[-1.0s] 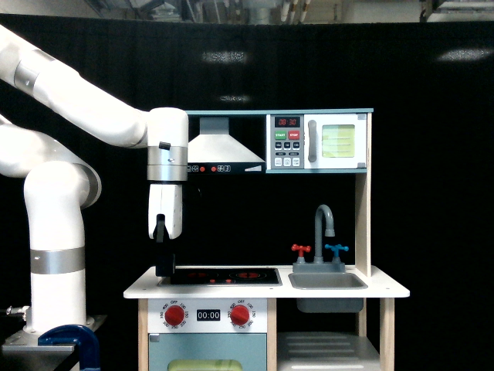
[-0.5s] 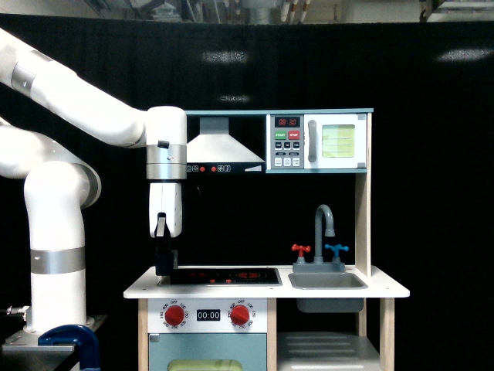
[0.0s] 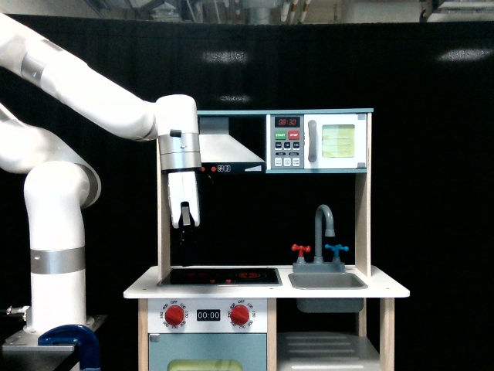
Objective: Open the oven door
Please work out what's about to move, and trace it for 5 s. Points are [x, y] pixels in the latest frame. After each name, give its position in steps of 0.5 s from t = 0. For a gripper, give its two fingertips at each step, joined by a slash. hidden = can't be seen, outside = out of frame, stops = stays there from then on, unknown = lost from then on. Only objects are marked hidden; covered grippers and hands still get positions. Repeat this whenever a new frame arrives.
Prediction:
gripper: [191, 255]/[194, 262] [232, 224]/[257, 229] [264, 198]/[304, 202] [284, 185]/[325, 190] [288, 174]/[328, 178] [293, 160]/[331, 164] [297, 149]/[333, 153] [312, 150]/[318, 151] [314, 151]/[314, 151] stops

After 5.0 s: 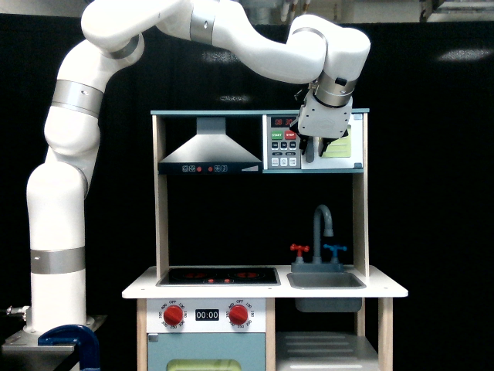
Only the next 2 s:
white microwave door: [332, 141] [336, 141] [340, 140] [347, 139] [353, 138]
gripper: [311, 151]/[311, 151] [315, 151]/[315, 151] [333, 150]/[333, 150] [354, 151]/[354, 151] [344, 146]/[377, 150]

